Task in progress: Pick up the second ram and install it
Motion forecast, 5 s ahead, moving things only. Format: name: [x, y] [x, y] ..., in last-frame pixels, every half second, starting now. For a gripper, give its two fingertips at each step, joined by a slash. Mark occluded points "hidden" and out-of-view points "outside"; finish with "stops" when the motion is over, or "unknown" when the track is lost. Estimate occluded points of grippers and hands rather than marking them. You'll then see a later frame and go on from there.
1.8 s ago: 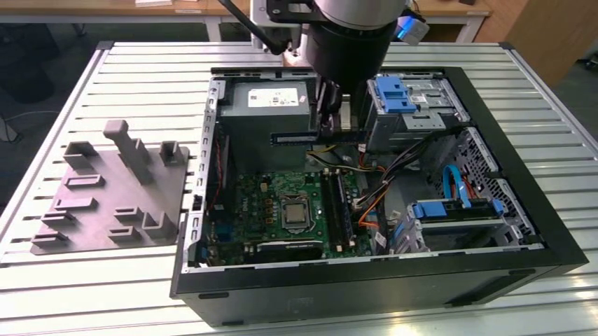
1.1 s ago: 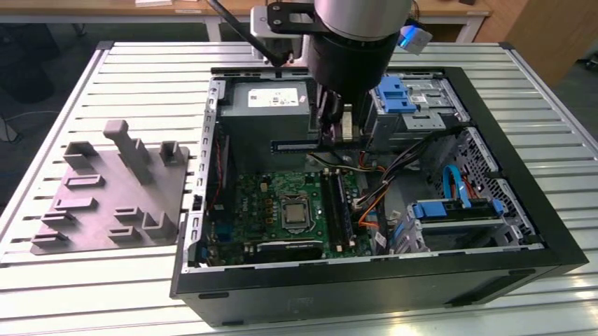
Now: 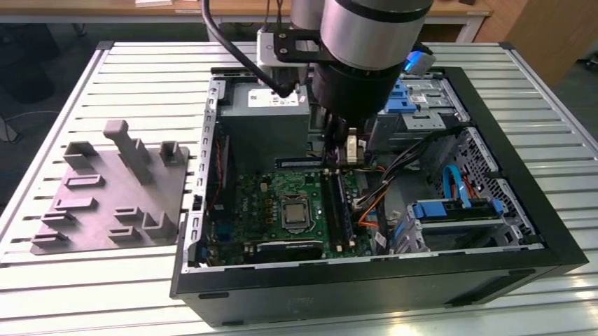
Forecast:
black RAM stick: [324, 162] [326, 169] [327, 175] [328, 179] [328, 184] [329, 188] stops
gripper: [328, 166]/[328, 168] [329, 173]/[330, 175] [330, 178]/[331, 181] [331, 183]/[331, 185] [331, 188]/[331, 190] [332, 192]/[332, 194] stops

